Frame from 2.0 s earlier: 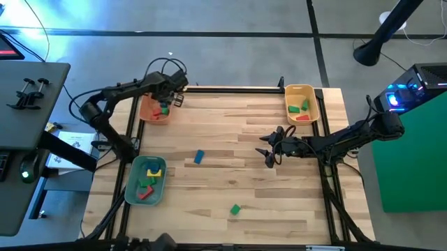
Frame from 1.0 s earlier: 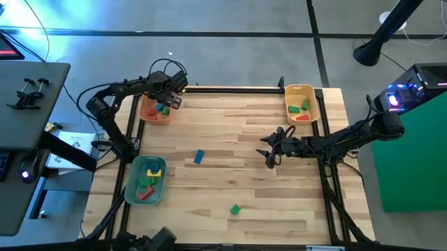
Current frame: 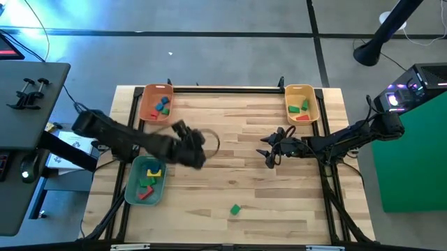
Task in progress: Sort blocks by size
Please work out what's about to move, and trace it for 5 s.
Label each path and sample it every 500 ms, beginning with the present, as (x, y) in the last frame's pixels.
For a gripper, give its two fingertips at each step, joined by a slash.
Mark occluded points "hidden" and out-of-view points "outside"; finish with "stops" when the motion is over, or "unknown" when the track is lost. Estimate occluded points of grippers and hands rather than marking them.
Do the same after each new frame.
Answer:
blue rectangular block: hidden (199, 157) (199, 157) (208, 159) (230, 165) (233, 166) (234, 166) hidden hidden hidden hidden
robot's left gripper: (197, 128)/(202, 137) (188, 153)/(195, 158) (196, 153)/(203, 159) (201, 156)/(204, 159) (232, 164)/(232, 168) (235, 167)/(234, 171) (234, 166)/(234, 171) (230, 151)/(232, 157) stops
robot's right gripper: (256, 150)/(260, 141) (256, 149)/(259, 140) (255, 148)/(259, 138) (255, 148)/(258, 138) (249, 169)/(246, 157) (237, 172)/(232, 162) (233, 171)/(231, 166) (258, 145)/(257, 140) (295, 106)/(299, 103) (296, 103)/(301, 100) (291, 103)/(297, 98)

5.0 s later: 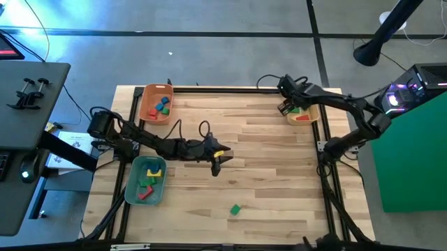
robot's left gripper: (231, 150)/(233, 157) (231, 165)/(232, 174) (224, 191)/(223, 200) (228, 200)/(225, 212) (237, 205)/(230, 216) (239, 206)/(231, 216) (241, 205)/(232, 215) (240, 203)/(232, 212) (240, 202)/(233, 211) (242, 200)/(238, 211) (241, 199)/(239, 211)
robot's right gripper: (291, 103)/(297, 98) (258, 125)/(260, 118) (254, 172)/(251, 166) (246, 176)/(244, 169) (245, 175)/(242, 168) (247, 175)/(245, 169) (247, 174)/(246, 168) (248, 174)/(247, 168) (248, 175)/(247, 169) (251, 187)/(250, 180) (258, 200)/(256, 193)

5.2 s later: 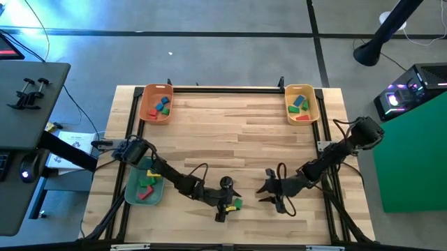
green block: (237, 204) (237, 203) (237, 203) (237, 202) hidden hidden hidden (160, 108) (159, 113) stops
robot's left gripper: (241, 198)/(239, 209) (240, 199)/(239, 210) (241, 199)/(240, 210) (241, 199)/(240, 207) (235, 163)/(238, 170) (173, 104)/(178, 107) (156, 102)/(162, 105) (154, 95)/(163, 100) (180, 91)/(187, 97) (186, 113)/(186, 123) (172, 120)/(172, 128)
robot's right gripper: (258, 201)/(257, 194) (257, 198)/(256, 191) (257, 198)/(256, 191) (257, 198)/(256, 191) (257, 193)/(256, 186) (256, 191)/(255, 184) (256, 191)/(255, 184) (256, 192)/(256, 185) (269, 186)/(269, 179) (265, 180)/(264, 173) (265, 163)/(265, 157)

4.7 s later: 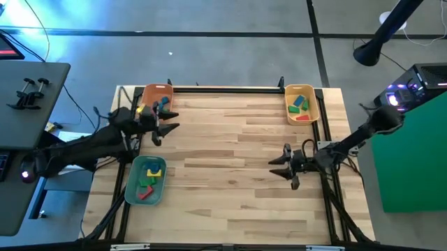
robot's left gripper: (180, 115)/(180, 124) (171, 122)/(171, 130) (172, 126)/(172, 134) (171, 131)/(170, 139) (176, 137)/(175, 146) (177, 137)/(176, 145) (177, 137)/(176, 145) (177, 137)/(176, 145) (177, 137)/(176, 145) (177, 135)/(177, 143) (177, 142)/(176, 147)
robot's right gripper: (269, 171)/(268, 164) (263, 155)/(262, 149) (282, 138)/(281, 131) (287, 143)/(286, 136) (287, 148)/(285, 142) (300, 146)/(298, 139) (292, 150)/(290, 142) (282, 150)/(281, 146) (281, 151)/(281, 151) stops

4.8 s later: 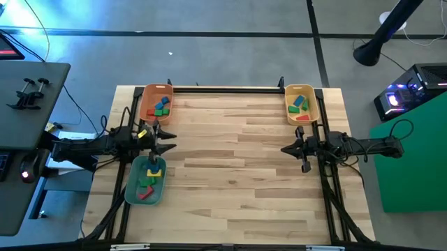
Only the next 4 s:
robot's left gripper: (177, 137)/(176, 145) (176, 148)/(176, 149) stops

